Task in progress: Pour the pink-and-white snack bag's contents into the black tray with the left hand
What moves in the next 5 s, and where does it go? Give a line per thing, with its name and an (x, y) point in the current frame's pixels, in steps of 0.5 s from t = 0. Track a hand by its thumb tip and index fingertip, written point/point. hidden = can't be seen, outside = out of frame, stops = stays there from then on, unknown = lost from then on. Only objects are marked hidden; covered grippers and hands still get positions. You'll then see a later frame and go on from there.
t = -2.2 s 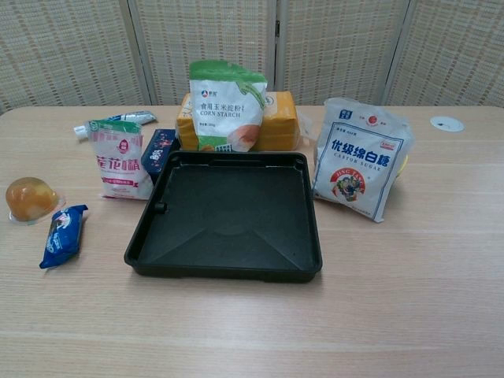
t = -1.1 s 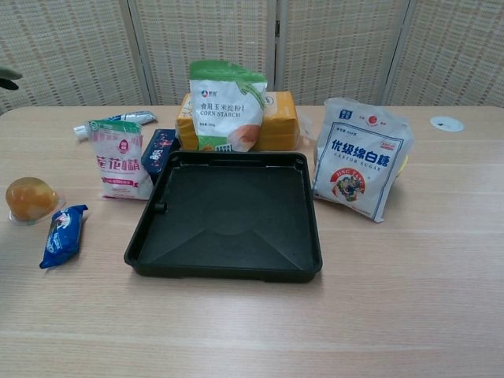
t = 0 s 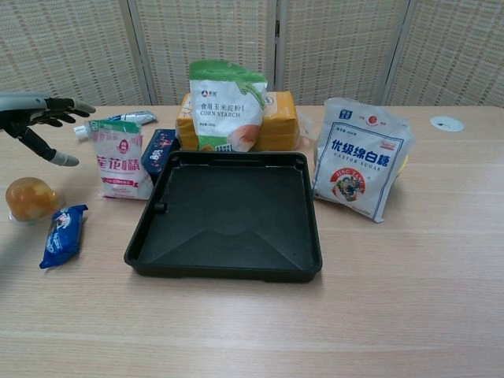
pink-and-white snack bag: (121, 161) (121, 161) (120, 162) (117, 165) (120, 161) (122, 161) (116, 162) (103, 156) (95, 133) (110, 112) (140, 114)
left five-fingered robot hand: (78, 162)/(95, 110) (97, 177)/(109, 129) (119, 187)/(127, 141) (124, 190)/(128, 144) (117, 194)/(123, 147) (124, 193)/(129, 147) (128, 190)/(126, 149) (119, 181)/(113, 143) (110, 160)/(104, 117) (122, 144)/(123, 91) (143, 144)/(157, 89)

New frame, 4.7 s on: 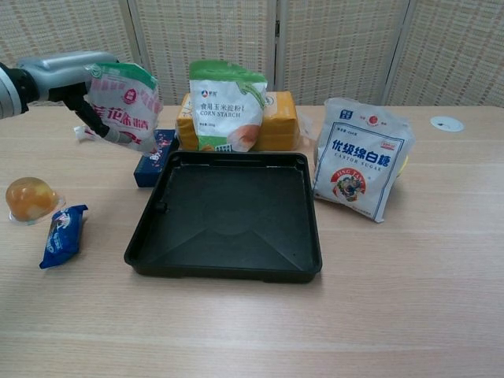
pink-and-white snack bag: (121, 107) (152, 119) (159, 132) (158, 144) (156, 150) (153, 150) (157, 153) (181, 144) (157, 120) (121, 134) (120, 145)
left five-fingered robot hand: (131, 140)/(136, 83) (151, 147)/(170, 92) (152, 153)/(181, 108) (149, 160)/(183, 126) (145, 163)/(183, 137) (144, 163)/(182, 141) (150, 166)/(188, 140) (172, 167)/(195, 119) (169, 151)/(165, 98) (134, 162)/(131, 116) (129, 172)/(133, 129)

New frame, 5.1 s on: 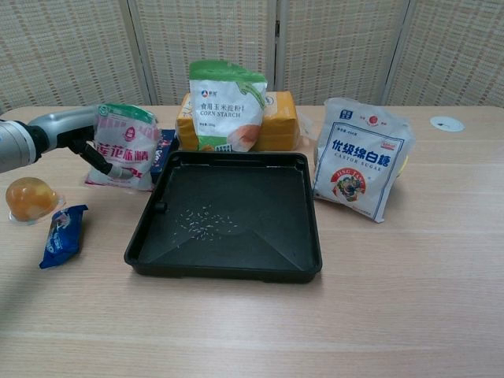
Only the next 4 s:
pink-and-white snack bag: (124, 147) (121, 146) (125, 161) stops
left five-fingered robot hand: (131, 174)/(139, 131) (130, 172)/(135, 130) (128, 171)/(135, 128) (122, 163)/(141, 114) (103, 151)/(123, 102) (102, 143)/(117, 96) (87, 135)/(102, 88) (0, 110)/(5, 54) outside

